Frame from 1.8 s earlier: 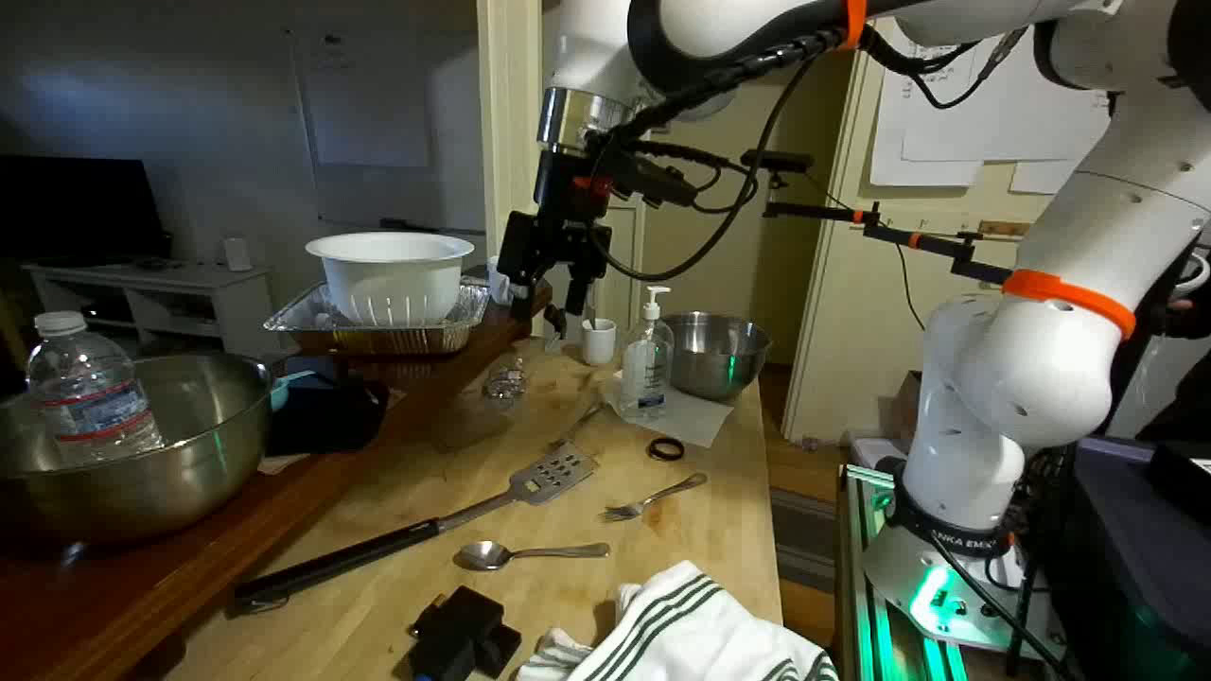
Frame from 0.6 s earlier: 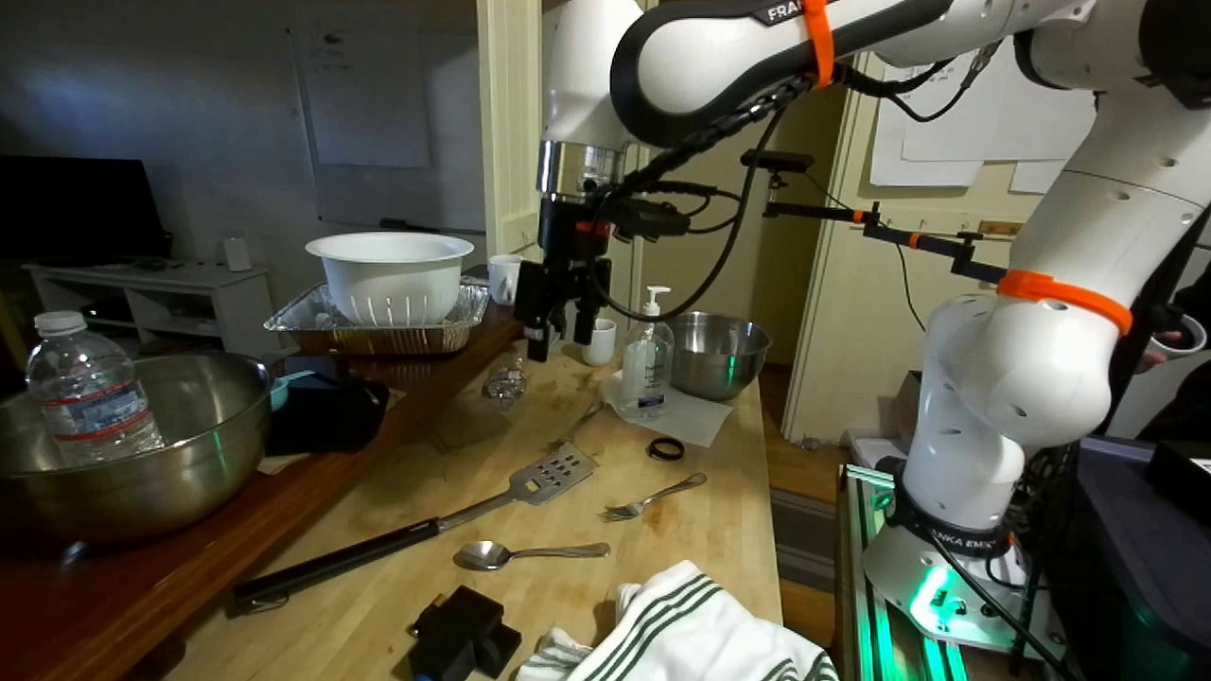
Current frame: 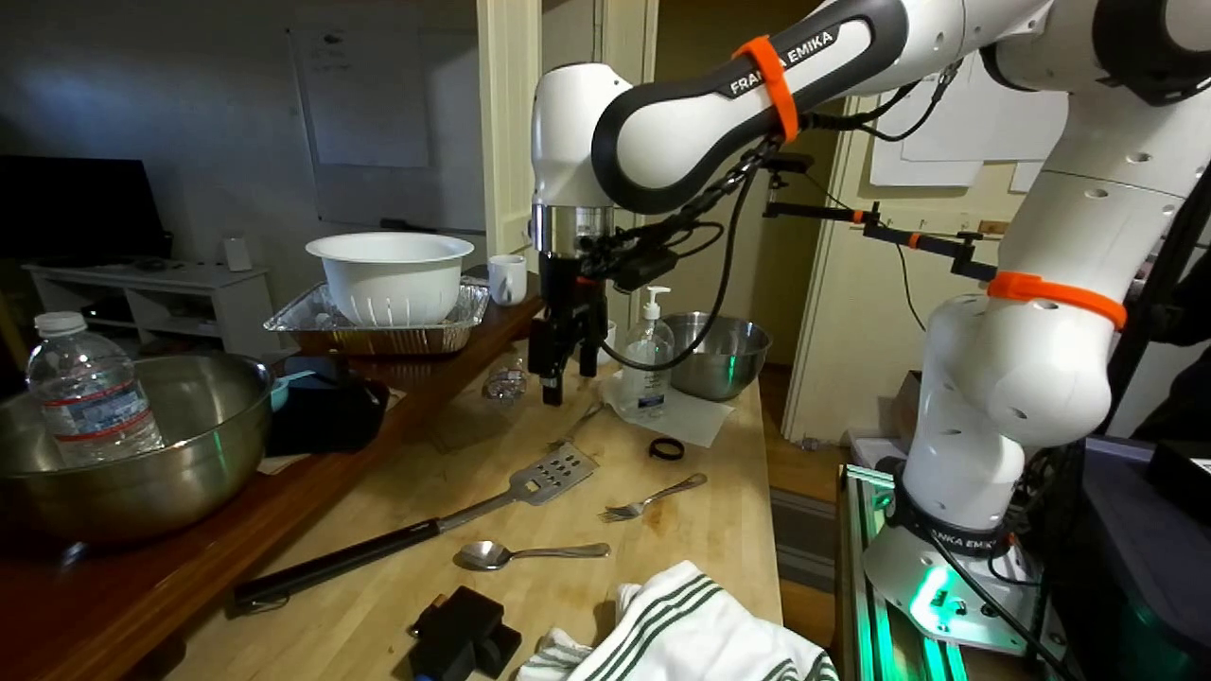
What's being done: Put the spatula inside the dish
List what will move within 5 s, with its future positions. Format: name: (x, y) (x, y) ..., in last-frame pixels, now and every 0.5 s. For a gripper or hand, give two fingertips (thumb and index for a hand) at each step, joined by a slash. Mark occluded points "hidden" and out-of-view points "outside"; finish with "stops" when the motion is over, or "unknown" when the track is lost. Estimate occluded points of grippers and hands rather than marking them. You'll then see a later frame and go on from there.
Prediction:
metal spatula with black handle: (428, 528) (428, 528) (428, 528) (428, 528) (428, 528) (428, 528) (428, 528) (428, 528) (428, 528) (443, 533) (461, 534)
gripper: (587, 376)/(555, 403) (571, 391)/(567, 421) (564, 416)/(578, 443) (534, 418)/(548, 451) (483, 455)/(503, 498) (449, 455)/(465, 503) (439, 459)/(448, 508) (424, 486)/(433, 537) (409, 509)/(412, 556) (397, 535)/(396, 555) (417, 539)/(418, 555)

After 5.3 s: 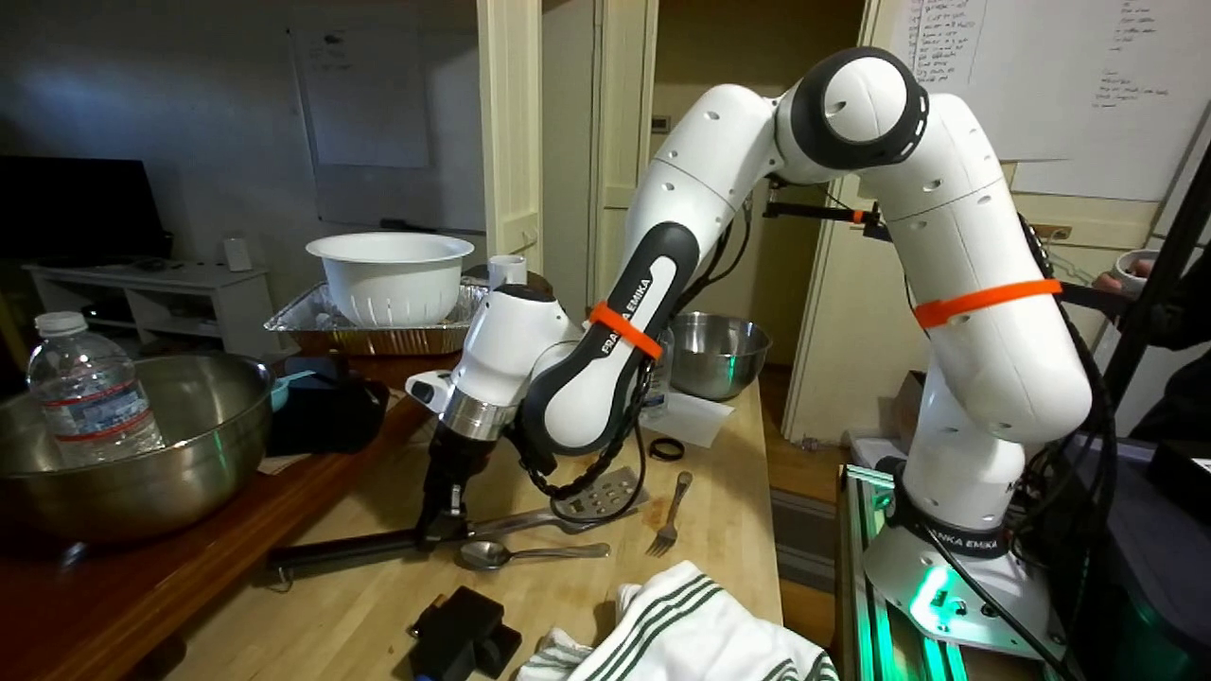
metal spatula with black handle: (466, 530) (492, 521) (524, 501) (550, 471) (562, 387) (531, 353) (471, 371) (476, 566) (481, 596) stops
human hand: (1141, 265)/(1116, 286) (1148, 243)/(1130, 267) (1145, 193)/(1133, 221) outside outside (1068, 145)/(1080, 164) (1088, 104)/(1105, 127) outside outside outside outside
gripper: (423, 531)/(425, 548) (452, 528)/(459, 544) (490, 506)/(500, 520) (531, 467)/(546, 478) (549, 379)/(563, 389) (521, 328)/(531, 341) (475, 244)/(482, 257) (478, 283)/(486, 297) (526, 415)/(538, 426) (549, 498)/(575, 507) (548, 515)/(597, 525)

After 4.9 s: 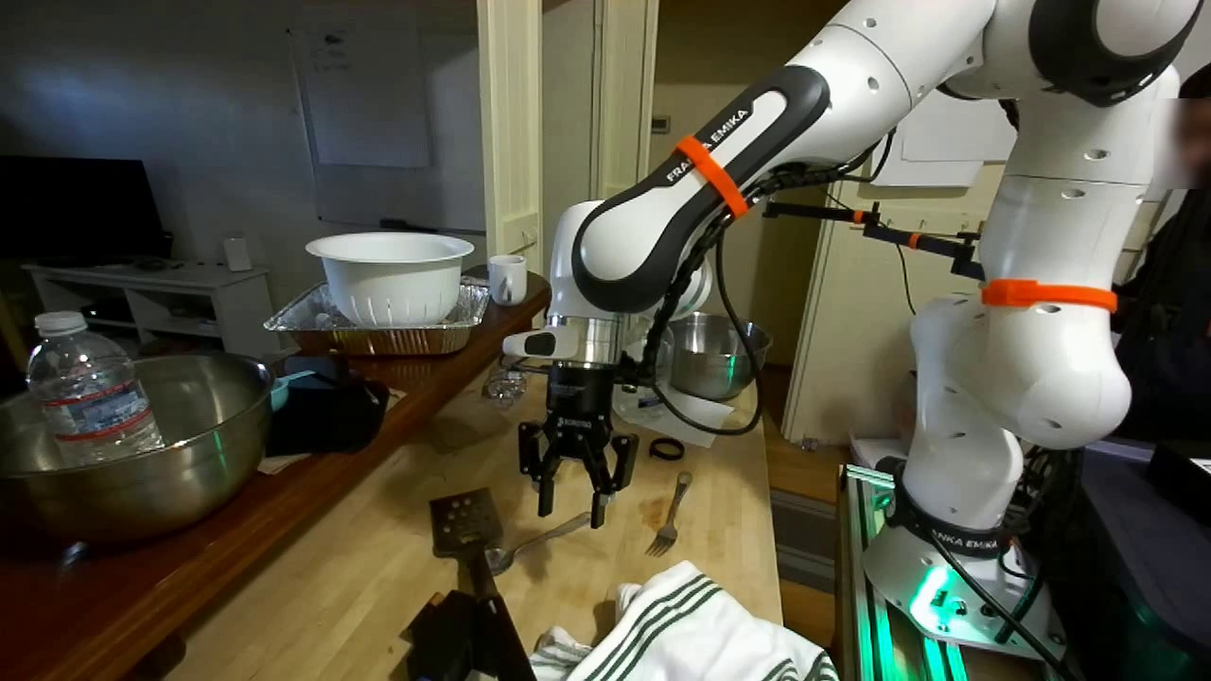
metal spatula with black handle: (484, 598) (484, 598) (484, 598) (484, 598) (484, 598) (480, 599) (471, 592) (467, 563) (457, 507) (426, 412) (417, 341)
human hand: outside outside outside outside outside (1093, 262)/(1108, 285) (1088, 232)/(1106, 259) (1082, 197)/(1097, 223) outside outside (1158, 337)/(1166, 361)
gripper: (548, 515)/(597, 525) (544, 561)/(622, 559) (516, 583)/(593, 562) (498, 584)/(576, 565) (467, 603)/(548, 588) (454, 635)/(520, 620) (463, 636)/(493, 630) (457, 591)/(488, 587) (458, 538)/(490, 536) (422, 415)/(455, 423) (430, 371)/(461, 380)

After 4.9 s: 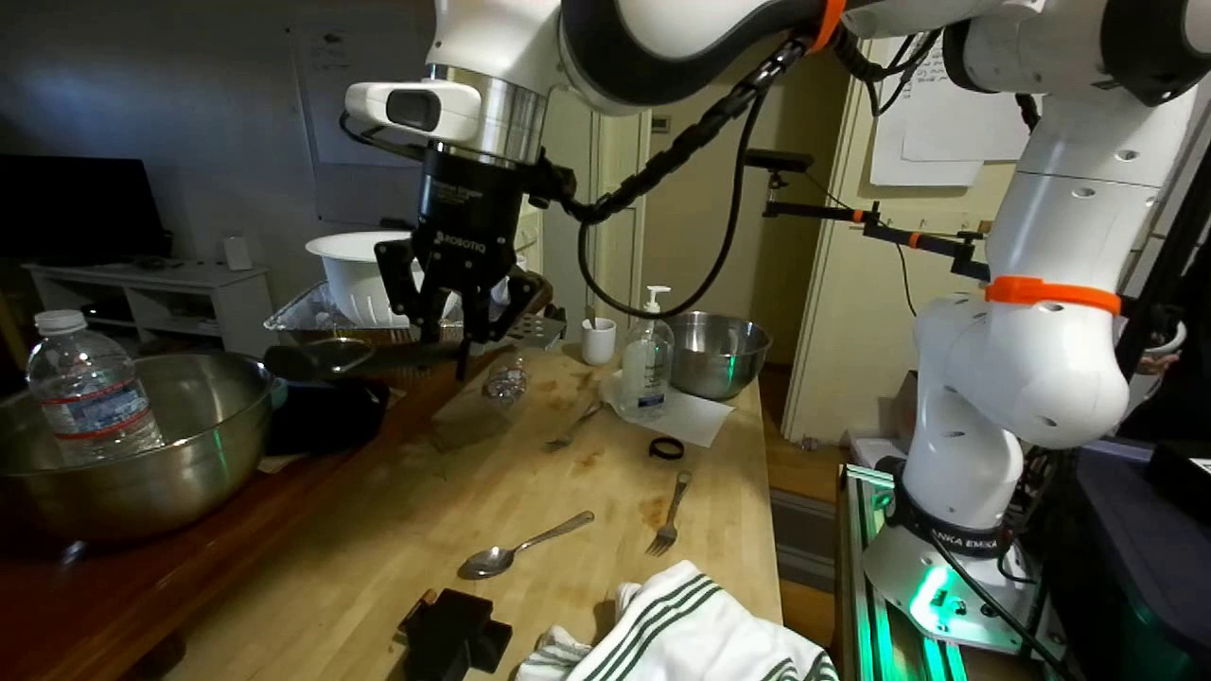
metal spatula with black handle: (424, 352) (371, 270) (399, 118) (403, 95) (418, 55) (420, 71) (371, 52) (305, 48) (269, 71) (301, 109) (322, 143)
gripper: (430, 367)/(462, 376) (395, 307)/(424, 320) (363, 97)/(381, 117) (364, 84)/(377, 103) (378, 8)/(378, 21) (405, 55)/(403, 66) (356, 18)/(346, 26) outside (242, 21)/(235, 36) (282, 80)/(277, 94) (304, 137)/(300, 150)

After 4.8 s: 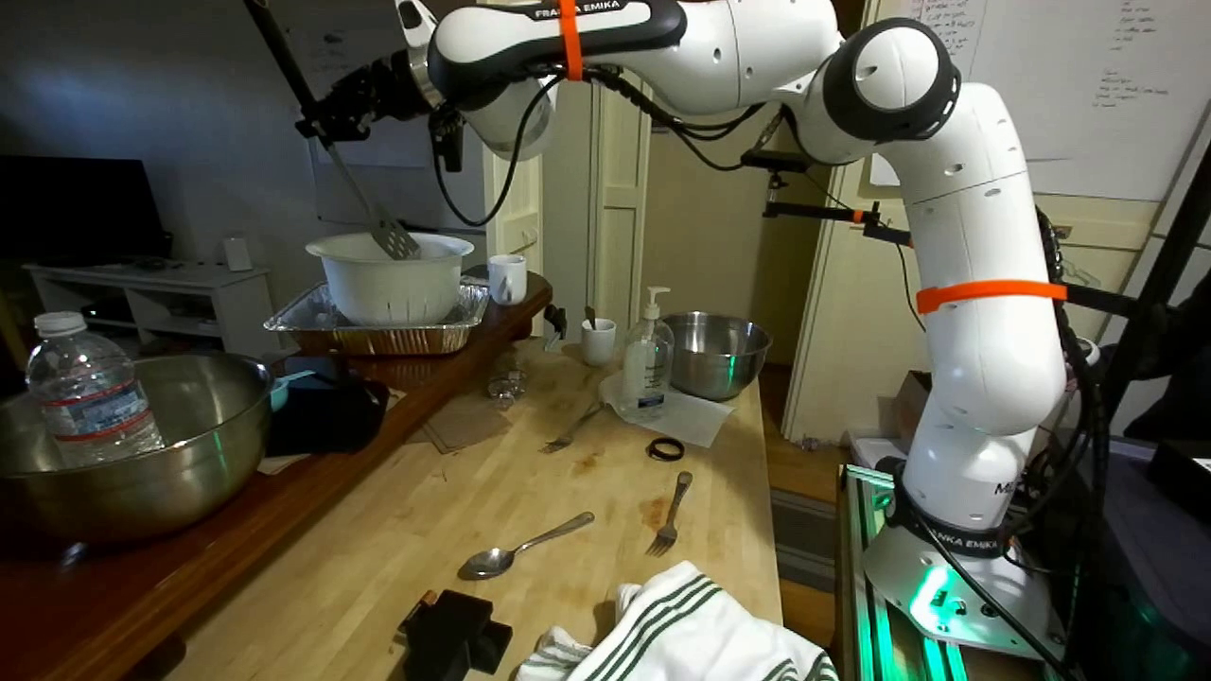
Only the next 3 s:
metal spatula with black handle: (320, 132) (326, 160) (325, 192) (283, 260) (262, 337) (273, 344) (276, 348)
white plastic colander: (392, 276) (396, 276) (397, 276) (382, 273) (364, 265) stops
gripper: (304, 119)/(300, 132) (305, 157)/(301, 171) (319, 183)/(316, 196) (331, 173)/(324, 203) (339, 163)/(329, 199) (338, 153)/(326, 187) (254, 90)/(261, 126)

